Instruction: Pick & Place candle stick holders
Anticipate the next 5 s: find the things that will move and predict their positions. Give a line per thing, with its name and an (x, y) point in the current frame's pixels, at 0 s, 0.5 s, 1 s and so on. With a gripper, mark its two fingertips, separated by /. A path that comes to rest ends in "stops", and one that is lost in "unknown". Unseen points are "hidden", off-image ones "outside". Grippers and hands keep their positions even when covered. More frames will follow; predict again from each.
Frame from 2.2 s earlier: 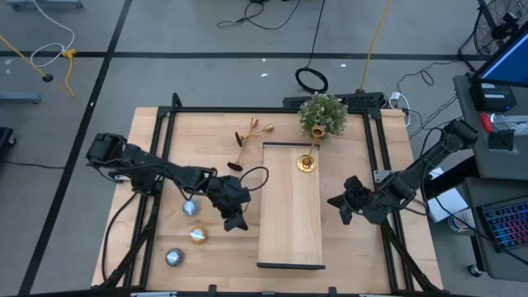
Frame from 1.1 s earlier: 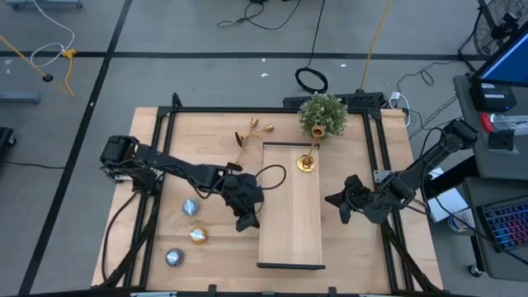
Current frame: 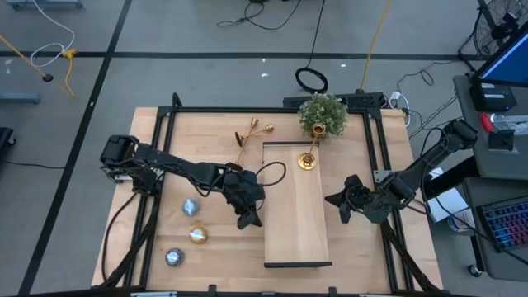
silver-blue votive candle holder: (191, 208) hidden hidden hidden hidden (191, 208) (191, 208) (191, 207) (200, 193) (211, 175) (222, 163)
robot's left gripper: (260, 225)/(260, 225) (233, 205)/(233, 205) (193, 208)/(193, 208) (178, 208)/(186, 213) (185, 204)/(203, 208) (178, 203)/(198, 207) (177, 208)/(196, 213) (181, 208)/(198, 212) (187, 206)/(202, 209) (220, 187)/(228, 185) (233, 165)/(222, 166)
robot's right gripper: (326, 198)/(326, 198) (327, 197)/(327, 197) (326, 193)/(326, 193) (326, 195)/(326, 195) (330, 198)/(329, 193) (331, 199)/(328, 188) stops

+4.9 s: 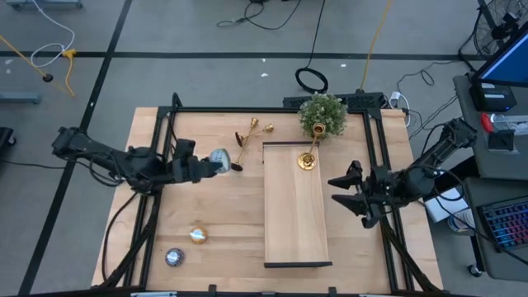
silver-blue votive candle holder: (219, 161) (232, 174) (245, 186) (255, 188) (256, 180) (257, 182) (264, 187) (269, 189) (270, 183) (265, 181) (271, 170)
robot's left gripper: (231, 164)/(223, 165) (254, 190)/(242, 185) (274, 203)/(253, 203) (266, 193)/(235, 199) (272, 187)/(240, 188) (270, 189)/(236, 191) (282, 197)/(251, 196) (284, 199)/(254, 198) (285, 199)/(255, 197) (279, 193)/(248, 193) (286, 173)/(257, 174)
robot's right gripper: (332, 196)/(328, 183) (312, 206)/(314, 190) (300, 204)/(303, 184) (303, 212)/(306, 184) (300, 217)/(299, 189) (283, 210)/(281, 181) (281, 214)/(279, 187) (279, 203)/(279, 176) (279, 194)/(282, 168) (327, 133)/(337, 113) (334, 144)/(337, 124)

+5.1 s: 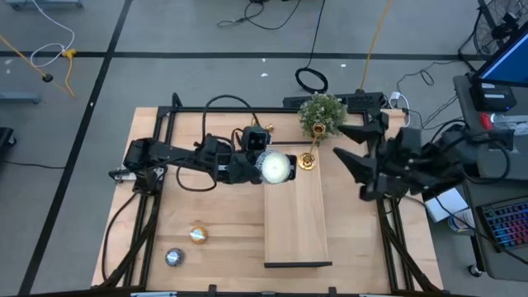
silver-blue votive candle holder: (273, 167) (284, 173) (291, 174) (290, 171) (285, 177) (289, 179) (293, 181) (294, 181) (294, 181) (295, 181) (295, 177)
robot's left gripper: (288, 174)/(259, 175) (295, 178)/(268, 179) (305, 184)/(280, 183) (301, 183)/(275, 182) (301, 187)/(275, 186) (302, 188)/(277, 186) (305, 193)/(281, 192) (307, 190)/(282, 188) (307, 189)/(283, 188) (307, 192)/(284, 190) (308, 194)/(284, 192)
robot's right gripper: (333, 150)/(336, 130) (301, 200)/(305, 175) (297, 195)/(304, 171) (297, 176)/(309, 155) (295, 188)/(304, 165) (292, 189)/(299, 167) (283, 189)/(294, 165) (291, 196)/(303, 165) (289, 194)/(301, 164) stops

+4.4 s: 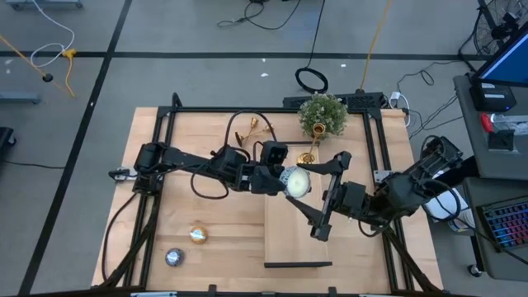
silver-blue votive candle holder: (295, 182) (295, 178) (298, 175) (329, 176) (360, 180) (354, 193) (330, 193) (316, 189) (313, 184) stops
robot's left gripper: (307, 192)/(283, 190) (308, 193)/(284, 191) (315, 196)/(288, 194) (316, 206)/(296, 203) (266, 244)/(268, 247) (231, 198)/(243, 210) (234, 195)/(245, 203) (237, 196)/(247, 204) (237, 196)/(248, 204) (240, 193)/(251, 201) (240, 192)/(251, 200)
robot's right gripper: (287, 195)/(297, 165) (287, 190)/(297, 165) (289, 187)/(300, 163) (322, 185)/(331, 160) (355, 191)/(365, 167) (351, 205)/(355, 183) (321, 210)/(322, 191) (308, 195)/(314, 178) (307, 190)/(315, 175) stops

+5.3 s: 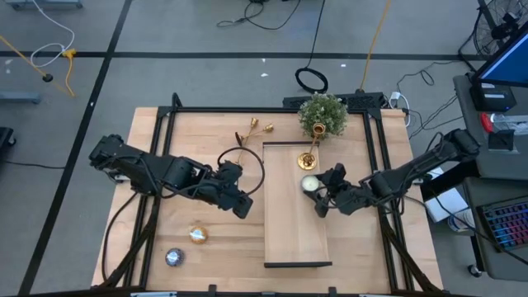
robot's left gripper: (240, 191)/(251, 199) (240, 191)/(251, 199) (240, 191)/(251, 199) (241, 191)/(251, 200) (241, 191)/(251, 199) (231, 171)/(244, 177) (226, 119)/(237, 127) (236, 127)/(240, 136) (246, 130)/(251, 139) (247, 129)/(251, 139) (241, 133)/(245, 143)
robot's right gripper: (305, 190)/(313, 177) (302, 193)/(311, 178) (303, 192)/(312, 176) (307, 188)/(317, 173) (312, 185)/(320, 170) (319, 176)/(323, 163) (328, 168)/(327, 155) (330, 156)/(332, 145) stops

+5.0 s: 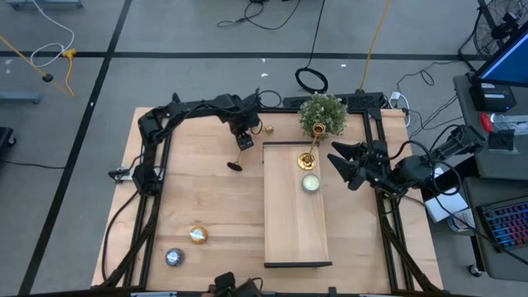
robot's left gripper: (241, 133)/(245, 143) (240, 138)/(241, 140) (242, 131)/(242, 131) (249, 123)/(250, 123) (251, 131)/(255, 137) (254, 132)/(257, 137) (252, 134)/(254, 137) (247, 129)/(248, 132) (252, 129)/(254, 136) (249, 135)/(250, 139) (251, 125)/(251, 126)

